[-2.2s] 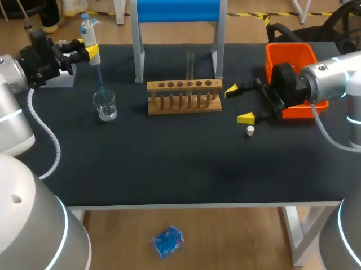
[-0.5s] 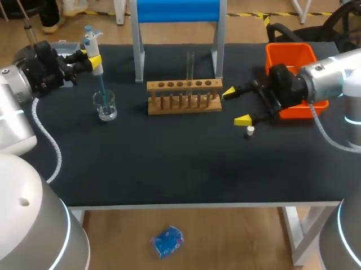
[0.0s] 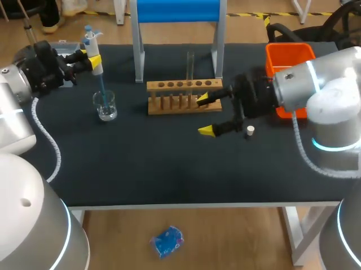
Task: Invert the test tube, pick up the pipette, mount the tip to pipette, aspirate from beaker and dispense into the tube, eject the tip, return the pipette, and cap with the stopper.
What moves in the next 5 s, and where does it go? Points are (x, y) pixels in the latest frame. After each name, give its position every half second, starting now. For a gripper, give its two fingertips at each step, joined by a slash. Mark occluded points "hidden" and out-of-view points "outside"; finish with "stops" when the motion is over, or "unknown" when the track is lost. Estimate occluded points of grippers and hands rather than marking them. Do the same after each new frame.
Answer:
robot's right gripper: (196, 131)/(194, 106) (178, 134)/(181, 108) (168, 139)/(174, 114) (149, 141)/(156, 117) (135, 140)/(144, 118) (128, 141)/(137, 119) (126, 142)/(136, 120) (126, 142)/(135, 120) (126, 142)/(135, 120) (126, 142)/(135, 121) (128, 136)/(136, 112)

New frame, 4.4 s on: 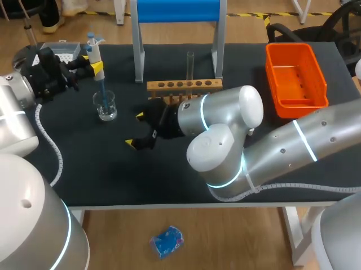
robot's right gripper: (126, 142)/(135, 120) (127, 139)/(136, 116) (131, 119)/(138, 93) (141, 94)/(148, 67) (143, 68)/(145, 41) (126, 52)/(123, 29) (125, 41)/(122, 34) (124, 37)/(124, 37) (109, 28)/(109, 28) (93, 26)/(93, 26) (85, 28)/(85, 28)

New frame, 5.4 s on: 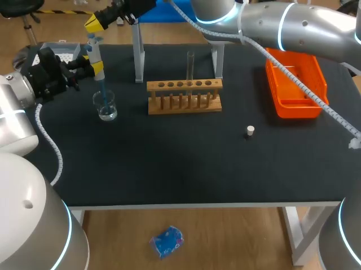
robot's right gripper: (85, 31)/(85, 31) (85, 33)/(85, 33) (86, 34)/(86, 34) (87, 37)/(87, 37) (88, 40)/(88, 40) (87, 41)/(87, 41) (86, 40)/(86, 40) (85, 34)/(85, 34) (84, 28)/(84, 28) (99, 29)/(94, 21) (135, 40)/(126, 23)

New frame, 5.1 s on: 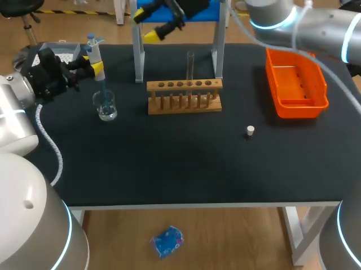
white and blue pipette: (96, 65) (96, 65) (96, 65) (96, 65) (96, 65) (96, 65) (96, 65) (96, 65) (96, 62) (96, 56) (94, 52)
robot's left gripper: (98, 58)/(102, 62) (98, 58)/(102, 62) (98, 58)/(102, 62) (98, 58)/(102, 62) (98, 58)/(102, 62) (98, 58)/(102, 62) (98, 58)/(102, 62) (98, 58)/(102, 62) (98, 57)/(102, 61) (96, 47)/(100, 51) (95, 46)/(99, 51)
robot's right gripper: (144, 41)/(135, 24) (151, 44)/(144, 25) (170, 41)/(165, 22) (204, 46)/(199, 27) (213, 62)/(207, 43) (212, 67)/(207, 48) (210, 70)/(204, 52) stops

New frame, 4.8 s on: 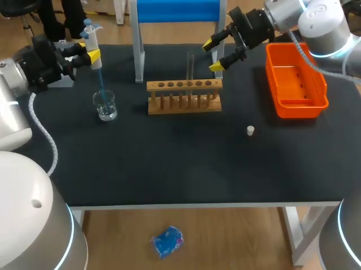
white and blue pipette: (94, 53) (94, 51) (100, 32) (107, 12) (128, 0) (164, 0) (187, 0) (189, 0) stops
robot's left gripper: (95, 46)/(99, 50) (95, 44)/(99, 48) (92, 13)/(96, 18) outside outside outside outside outside outside outside outside

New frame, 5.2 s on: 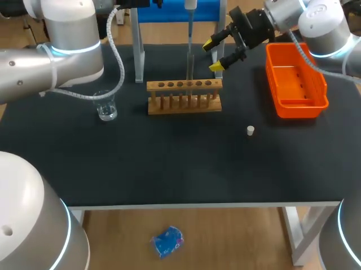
white and blue pipette: (191, 0) (190, 0) (190, 0) (190, 0) (191, 0) (189, 0) (192, 0) (192, 1) (192, 4) (192, 8) (192, 13)
robot's left gripper: outside outside outside outside outside outside outside outside outside outside/(198, 2) (196, 3)/(198, 7)

